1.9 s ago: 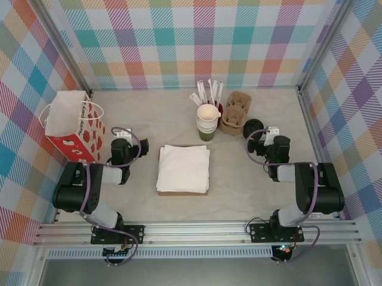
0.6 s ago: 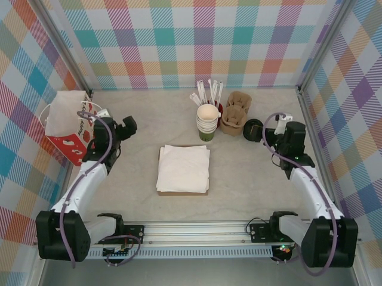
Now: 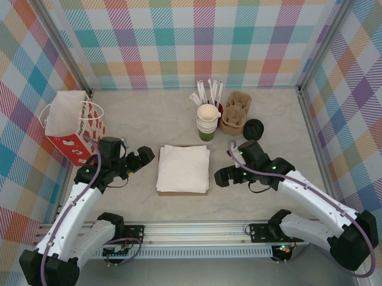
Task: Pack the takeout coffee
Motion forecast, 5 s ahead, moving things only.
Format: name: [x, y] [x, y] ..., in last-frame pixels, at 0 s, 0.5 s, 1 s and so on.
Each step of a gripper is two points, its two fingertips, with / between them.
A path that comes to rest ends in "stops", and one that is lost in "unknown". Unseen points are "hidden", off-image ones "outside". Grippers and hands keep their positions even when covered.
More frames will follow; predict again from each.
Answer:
cardboard tray of white napkins: [183, 170] [183, 170] [183, 170] [176, 167] [166, 162] [156, 153] [148, 141] [142, 133] stops
robot's left gripper: [136, 166]/[152, 155] [127, 172]/[145, 160] [120, 172]/[139, 159] [113, 170]/[132, 157] [104, 166]/[125, 152] [96, 164]/[118, 150] [94, 163]/[116, 148] [98, 162]/[120, 148] [109, 156]/[129, 142] [132, 142]/[147, 129] [152, 132]/[167, 121]
robot's right gripper: [217, 178]/[235, 172] [205, 201]/[222, 188] [206, 206]/[222, 191] [194, 198]/[207, 185] [179, 186]/[192, 175] [169, 171]/[183, 163] [163, 153]/[178, 147] [157, 146]/[172, 140] [163, 136]/[180, 131] [197, 132]/[218, 126] [238, 132]/[260, 137]

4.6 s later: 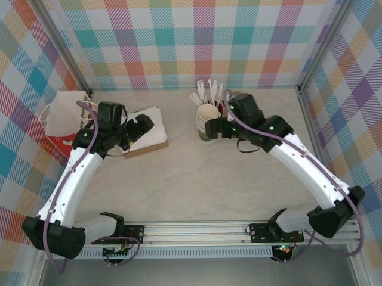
robot's left gripper: [136, 138]/[151, 125] [159, 129]/[174, 119] [190, 113]/[201, 107] [192, 116]/[199, 113] [195, 116]/[199, 115] [197, 115]/[198, 114] [195, 110]/[195, 110] [193, 116]/[193, 116] [194, 116]/[195, 116] [196, 120]/[196, 119] [197, 119]/[197, 119]
robot's right gripper: [208, 128]/[231, 124] [244, 136]/[265, 143] [249, 138]/[269, 148] [249, 141]/[269, 150] [249, 143]/[269, 152] [248, 144]/[268, 153] [249, 144]/[268, 153] [238, 136]/[255, 145] [226, 124]/[235, 135] [216, 124]/[225, 136] [216, 123]/[224, 134]

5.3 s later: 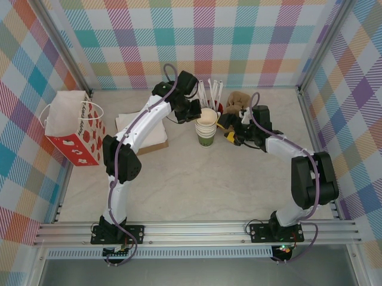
green paper cup: [207, 120] [207, 116] [208, 111] [197, 104] [193, 140] [195, 156] [196, 161] stops
robot's left gripper: [197, 118]/[198, 118] [198, 116]/[198, 116] [198, 110]/[198, 110] [186, 99]/[186, 99] [179, 139]/[179, 139] [185, 153]/[185, 153] [186, 159]/[187, 159] [180, 159]/[190, 158] [166, 142]/[185, 140] [158, 141]/[179, 137] [158, 141]/[179, 137]
robot's right gripper: [216, 122]/[224, 134] [216, 124]/[224, 136] [216, 124]/[224, 135] [219, 118]/[230, 128] [239, 130]/[258, 136] [245, 138]/[265, 143] [246, 141]/[266, 146] [249, 142]/[271, 147] [259, 132]/[276, 134] [258, 129]/[270, 129] [259, 127]/[267, 127]

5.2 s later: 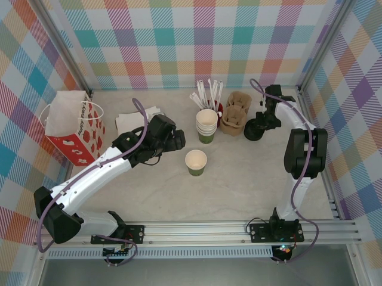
black cup lid: [255, 128] [254, 127] [253, 127] [253, 127] [254, 127] [255, 127] [255, 127] [256, 127] [254, 126] [245, 128] [236, 131]
robot's left gripper: [158, 141]/[179, 137] [158, 141]/[180, 138] [158, 141]/[180, 138] [157, 142]/[179, 139] [157, 142]/[179, 139] [158, 142]/[180, 139] [158, 142]/[180, 139] [158, 142]/[180, 139] [160, 140]/[183, 137] [191, 131]/[209, 129] [213, 134]/[228, 132]
robot's right gripper: [260, 126]/[265, 126] [261, 126]/[265, 126] [260, 128]/[264, 128] [261, 129]/[264, 129] [262, 128]/[266, 128] [262, 129]/[266, 129] [262, 129]/[267, 129] [263, 129]/[266, 129] [266, 125]/[269, 125] [256, 126]/[259, 126] [239, 132]/[242, 132]

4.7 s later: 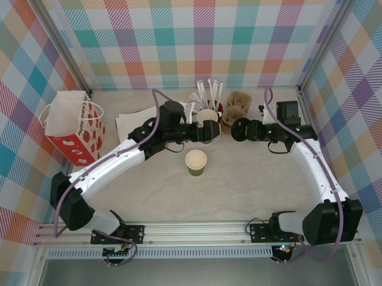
black cup lid: [241, 129] [232, 132] [224, 135] [216, 133] [206, 132] [193, 141] [195, 142] [196, 142] [205, 141] [213, 142] [210, 141]
robot's left gripper: [204, 132]/[220, 130] [216, 133]/[230, 131] [219, 135]/[227, 135] [211, 137]/[215, 138] [197, 133]/[200, 135] [202, 135]/[205, 137] [205, 135]/[207, 137] [204, 136]/[208, 140] [197, 134]/[214, 146] [172, 130]/[194, 129] [189, 142]/[204, 129]
robot's right gripper: [247, 130]/[249, 130] [237, 133]/[240, 133] [229, 135]/[232, 135] [227, 132]/[232, 132] [225, 128]/[236, 133] [226, 123]/[233, 137] [216, 125]/[221, 136] [215, 130]/[216, 132] [216, 137]/[216, 139] [218, 136]/[218, 137] [215, 135]/[215, 136]

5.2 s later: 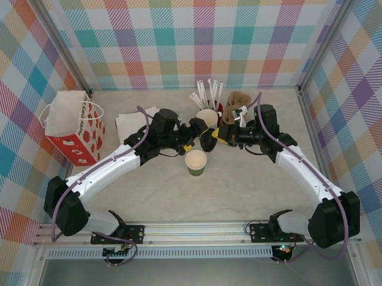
black cup lid: [208, 141] [206, 141] [205, 141] [201, 143] [197, 145] [194, 155] [194, 159] [196, 159] [198, 159] stops
robot's left gripper: [194, 143]/[206, 128] [198, 143]/[209, 129] [200, 143]/[209, 131] [200, 143]/[208, 131] [189, 147]/[200, 139] [186, 153]/[200, 150] [186, 156]/[201, 155] [186, 157]/[201, 156] [190, 156]/[205, 155] [190, 156]/[207, 156] [190, 155]/[208, 154]
robot's right gripper: [213, 135]/[214, 136] [211, 134]/[211, 135] [211, 134]/[211, 135] [210, 134]/[211, 136] [215, 138]/[220, 141] [236, 147]/[246, 149] [240, 151]/[250, 153] stops

